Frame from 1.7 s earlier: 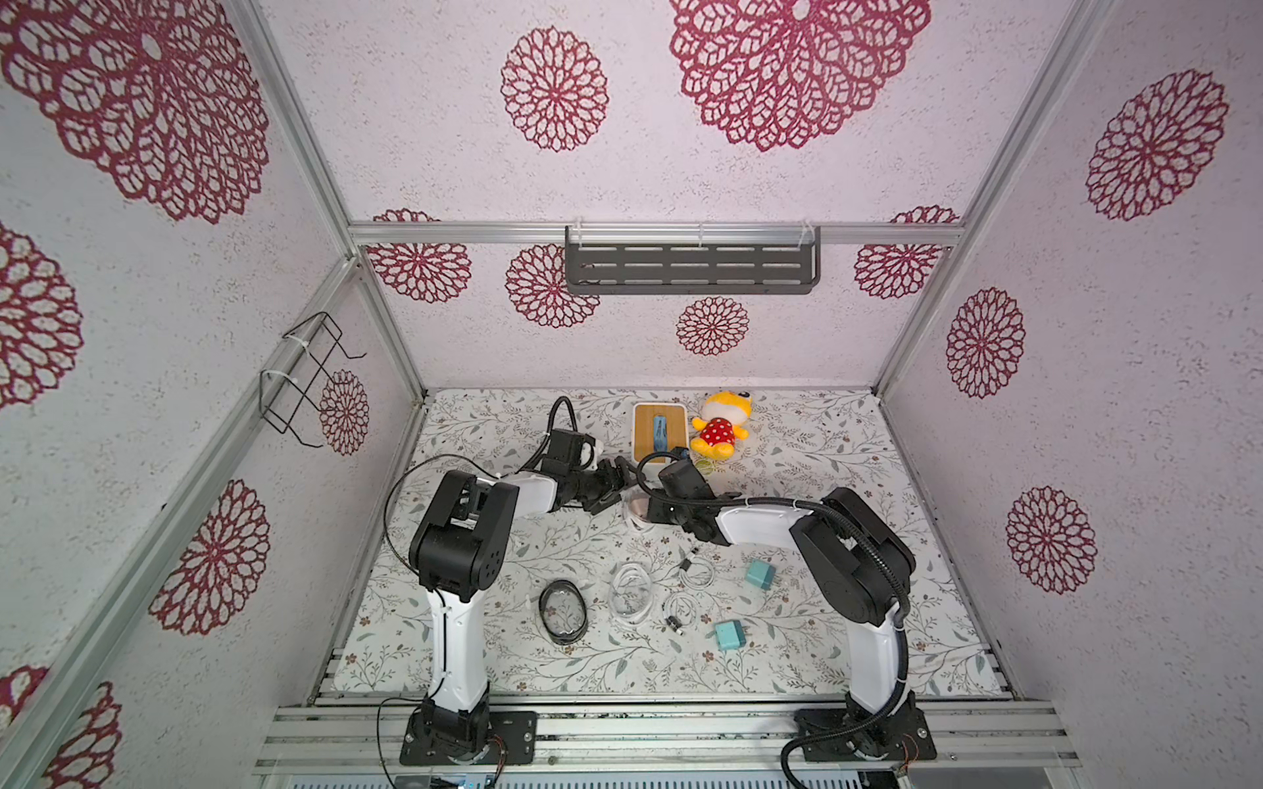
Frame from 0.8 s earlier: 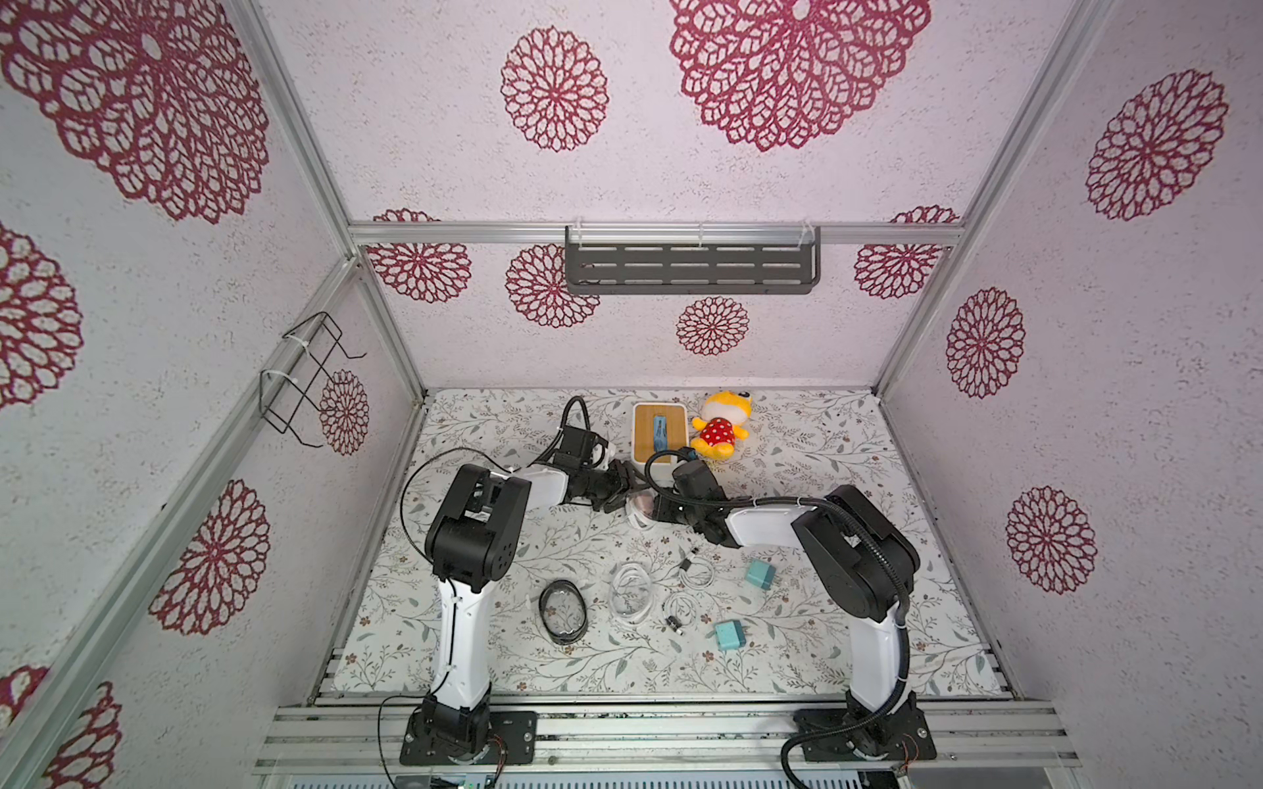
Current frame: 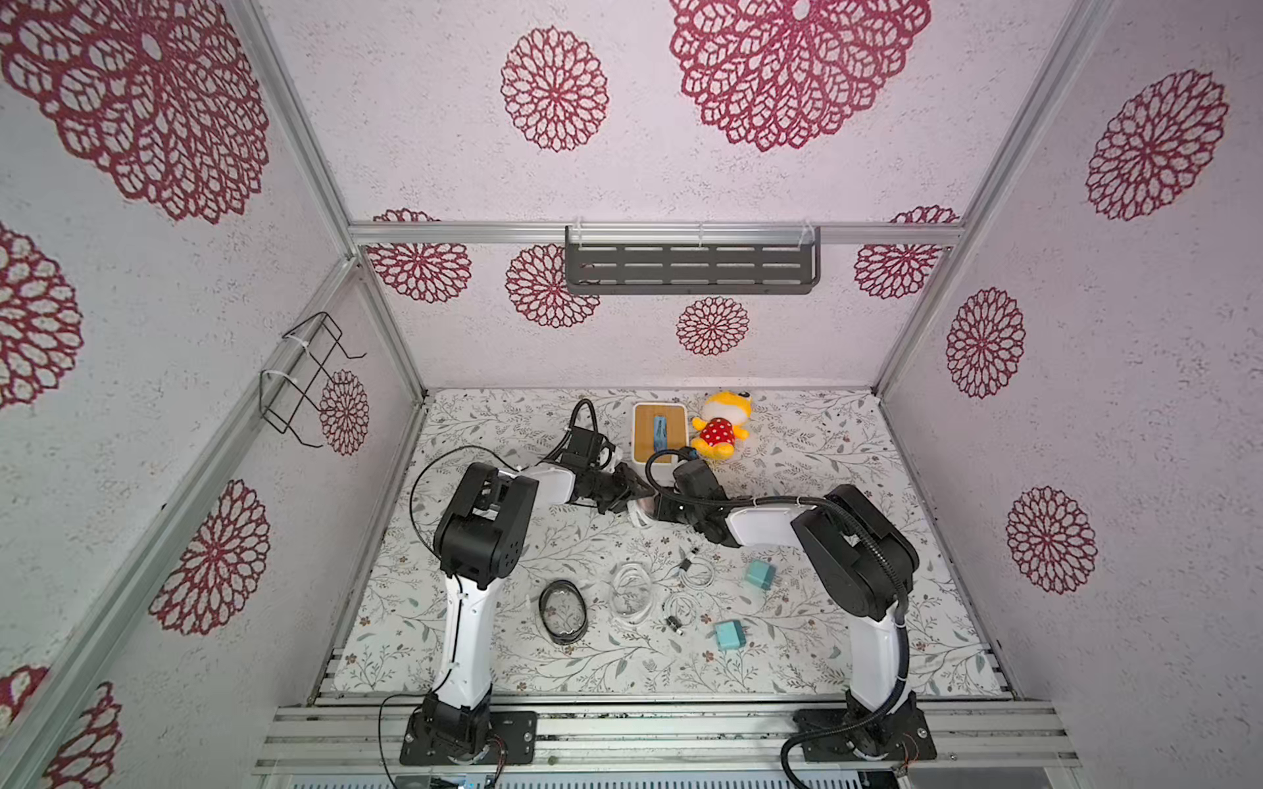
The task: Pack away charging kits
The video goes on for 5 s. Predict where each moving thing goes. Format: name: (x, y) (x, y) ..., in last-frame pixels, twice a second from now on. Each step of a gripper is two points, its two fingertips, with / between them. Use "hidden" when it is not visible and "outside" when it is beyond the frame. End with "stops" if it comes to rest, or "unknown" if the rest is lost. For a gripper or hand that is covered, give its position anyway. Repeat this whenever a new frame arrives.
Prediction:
clear pouch with pink charger and white cable: (643, 507) (624, 471) (600, 453) (579, 451) (572, 448) (575, 448) stops
robot's left gripper: (645, 502)/(655, 494) (627, 493)/(639, 486) (585, 445)/(600, 442) (566, 445)/(584, 444) (566, 445)/(584, 443) (568, 446)/(586, 444) stops
robot's right gripper: (654, 501)/(657, 501) (666, 488)/(688, 490) (639, 496)/(663, 488) (583, 536)/(597, 520) (562, 510)/(571, 500) (562, 507)/(571, 499) (571, 504)/(580, 497) (577, 498)/(578, 497) stops

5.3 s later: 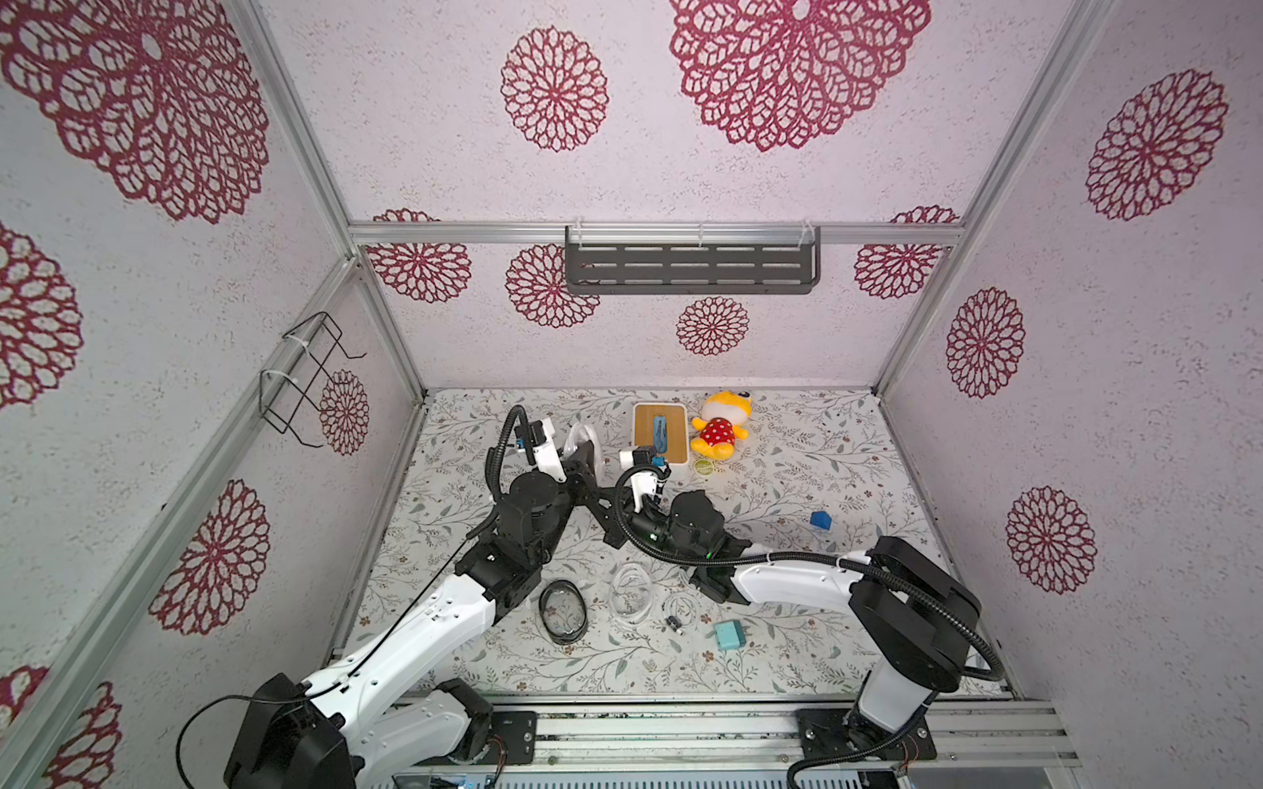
clear pouch with pink charger and white cable: (582, 448) (577, 451) (572, 455) (572, 458) (572, 461) (576, 459) (587, 456) (594, 451) (572, 454) (543, 460) (537, 459)
robot's left gripper: (574, 447)/(592, 445) (565, 450)/(583, 447) (555, 455)/(573, 452) (545, 455)/(563, 451) (558, 458)/(574, 454) (563, 454)/(575, 449) (581, 451)/(591, 447) (592, 437)/(599, 436) (575, 439)/(578, 444) (560, 443)/(563, 455) (564, 445)/(568, 450)
robot's right gripper: (580, 492)/(581, 491) (577, 496)/(578, 495) (574, 500)/(575, 500) (565, 508)/(566, 507) (585, 504)/(586, 504) (602, 498)/(604, 497) (612, 489)/(613, 488) (628, 478)/(629, 477) (612, 479)/(613, 477) (570, 492)/(572, 490) (571, 503)/(573, 501)

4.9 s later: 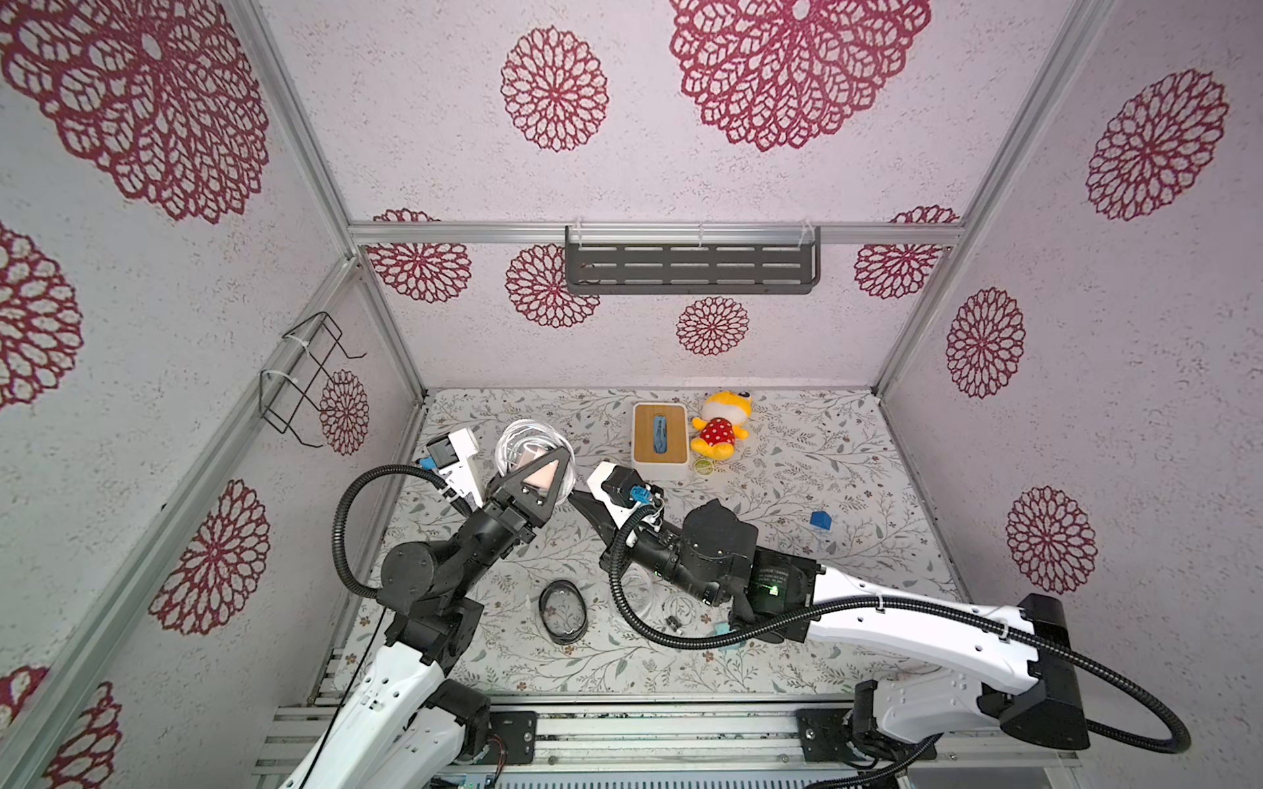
clear pouch with pink charger and white cable: (533, 460) (547, 456) (573, 459) (599, 464) (602, 464) (592, 459) (584, 455) (592, 454) (595, 460) (598, 470) (607, 479)
robot's left gripper: (563, 444)/(565, 450) (571, 444)/(577, 447) (600, 457)/(609, 459) (624, 468)/(634, 471) (620, 464)/(641, 482) (610, 455)/(624, 476) (592, 448)/(601, 465) (604, 447)/(610, 453) (616, 465)/(626, 468) (610, 475)/(623, 477) (609, 495)/(623, 498)
robot's right gripper: (567, 500)/(569, 498) (582, 494)/(583, 492) (613, 450)/(614, 449) (624, 445)/(626, 443) (628, 452)/(630, 451) (616, 455)/(617, 454) (607, 459)/(608, 459) (619, 451)/(621, 450) (637, 445)/(638, 444) (631, 448)/(632, 447) (633, 466)/(634, 464)

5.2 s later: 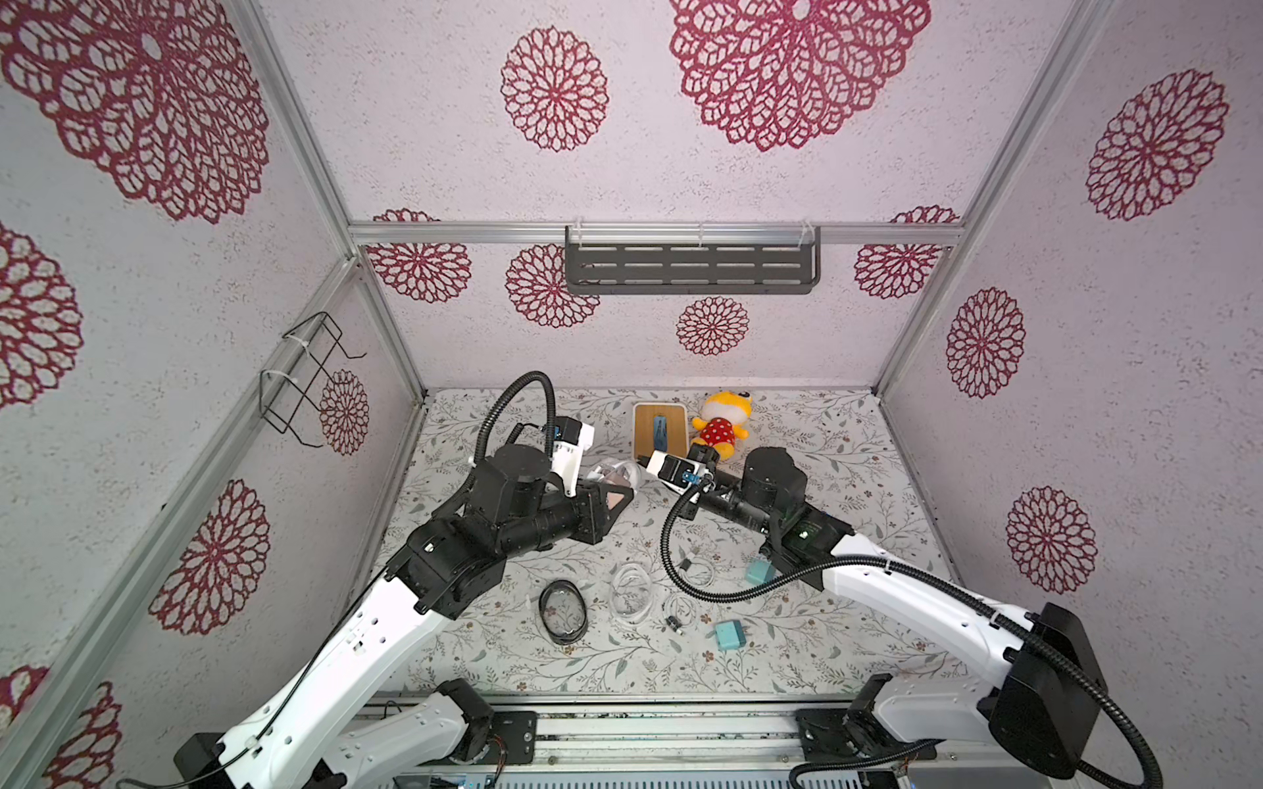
clear pouch with pink charger and white cable: (612, 483) (625, 486) (632, 491) (637, 488) (622, 481) hidden hidden (509, 506) stops
robot's left gripper: (618, 495)/(633, 498) (628, 497)/(643, 500) (629, 503)/(644, 506) (636, 500)/(651, 503) (642, 496)/(657, 499) (519, 481)/(528, 470) (518, 491)/(522, 479) (511, 518)/(526, 477) (454, 520)/(483, 474) (501, 486)/(545, 457) (632, 556)/(681, 569)
robot's right gripper: (640, 459)/(641, 457) (649, 458)/(650, 457) (657, 469)/(657, 467) (657, 471)/(658, 469) (658, 456)/(660, 449) (685, 438)/(735, 406) (704, 452)/(754, 452) (722, 464)/(769, 482) (733, 458)/(783, 475) (725, 498)/(762, 507) (773, 518)/(813, 530)

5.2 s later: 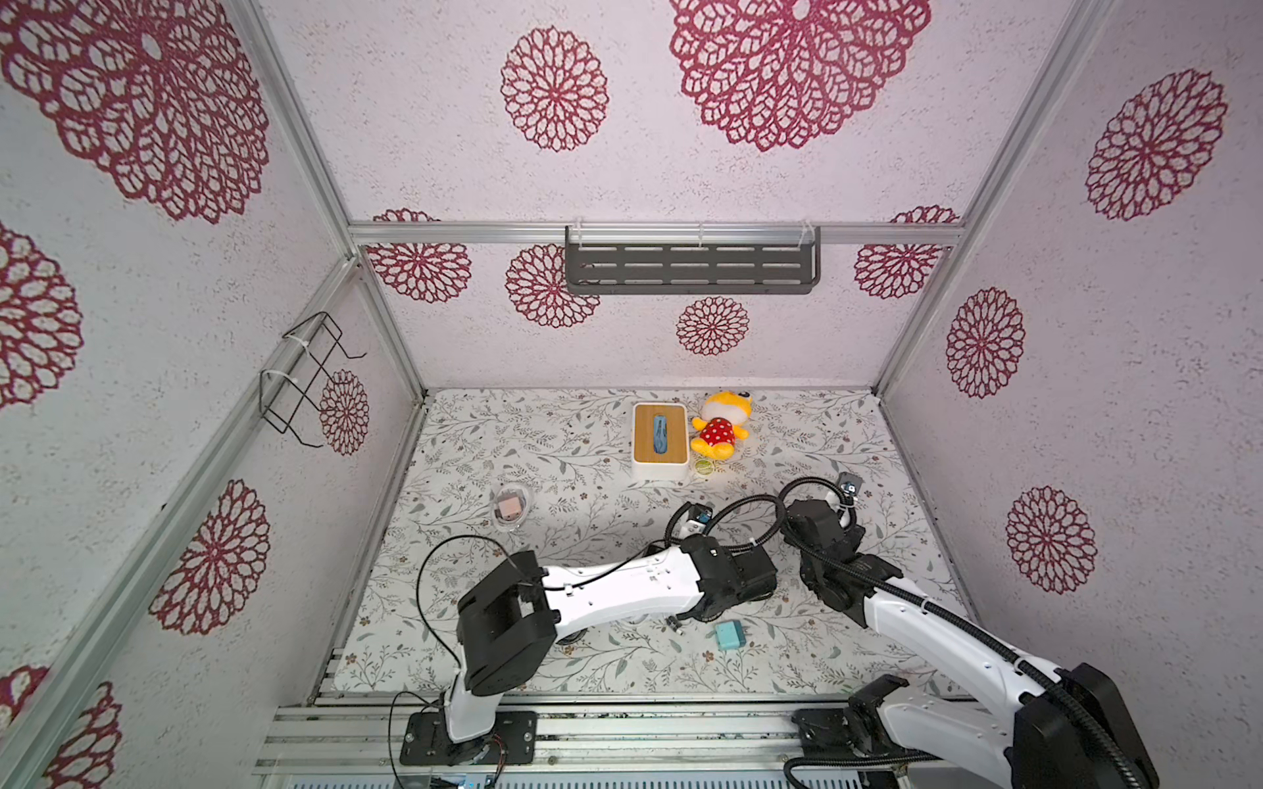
clear round pouch: hidden hidden hidden hidden (631, 590) hidden hidden hidden hidden (609, 517) (618, 522)
coiled white cable with black tie: hidden hidden hidden hidden hidden (689, 568) (689, 568) (689, 569) (690, 571) (683, 563) (663, 541)
robot's left gripper: (642, 560)/(682, 573) (638, 566)/(672, 579) (634, 583)/(657, 592) (638, 586)/(650, 591) (638, 576)/(641, 577) (621, 509)/(624, 509) (553, 491)/(557, 491) (573, 488)/(576, 488) (585, 488)/(589, 488) (607, 498)/(610, 498) (623, 504)/(625, 504)
robot's right gripper: (802, 505)/(841, 522) (832, 517)/(874, 539) (827, 516)/(867, 538) (824, 511)/(866, 534) (818, 511)/(857, 533) (744, 535)/(774, 546) (709, 565)/(739, 570) (702, 575)/(729, 575) (708, 579)/(722, 579) (710, 572)/(712, 572) (676, 522)/(678, 522)

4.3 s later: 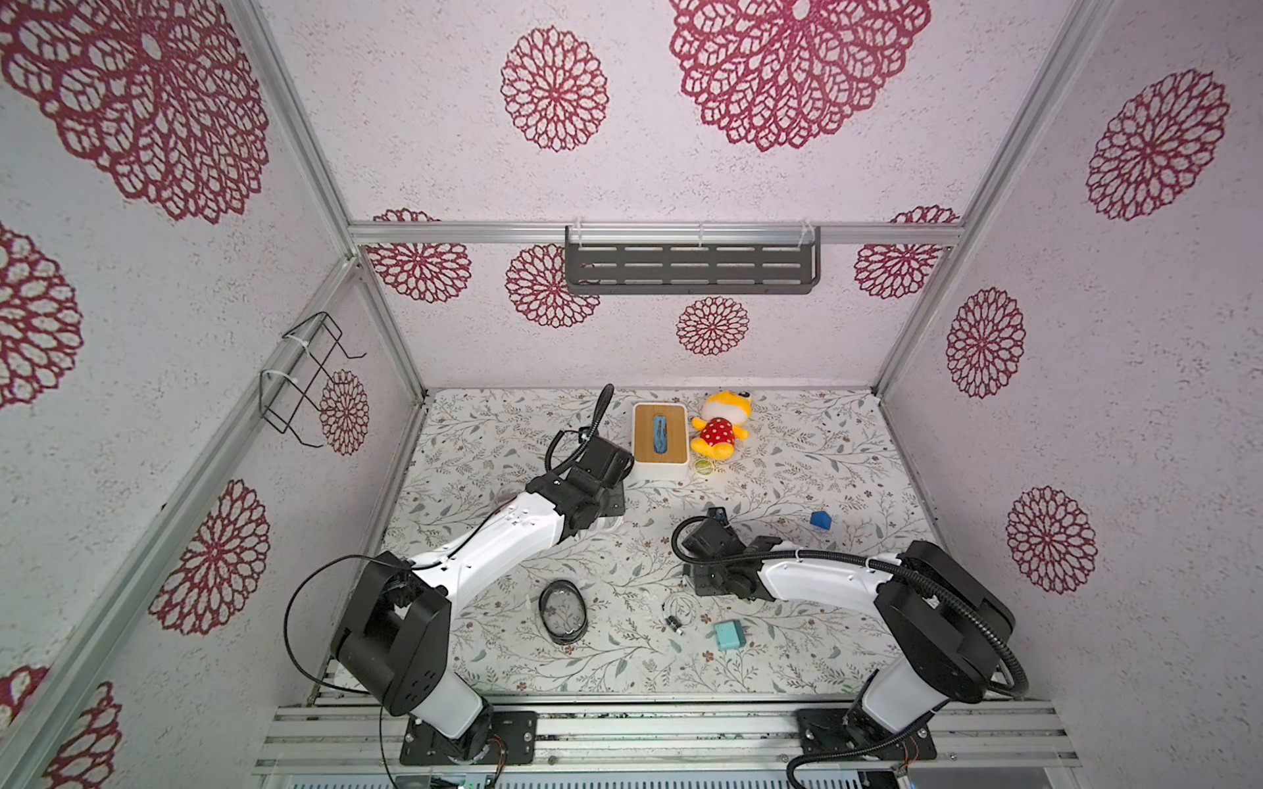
coiled white cable with black tie: (691, 572) (671, 550) (653, 533) (645, 535) (645, 536) (643, 533) hidden (618, 523) stops
robot's left gripper: (599, 492)/(602, 492) (618, 500)/(621, 500) (627, 506)/(629, 506) (645, 512)/(648, 512) (651, 514)/(654, 514) (633, 506)/(636, 506) (616, 496)/(619, 496) stops
robot's right gripper: (711, 576)/(713, 576) (691, 538)/(693, 538) (668, 522)/(671, 522) (668, 535)/(669, 534) (666, 534)/(668, 534) (658, 534)/(669, 533) (656, 531)/(689, 530) (722, 554)/(763, 558) (730, 558)/(770, 563) (723, 571)/(761, 576) (730, 574)/(753, 577)

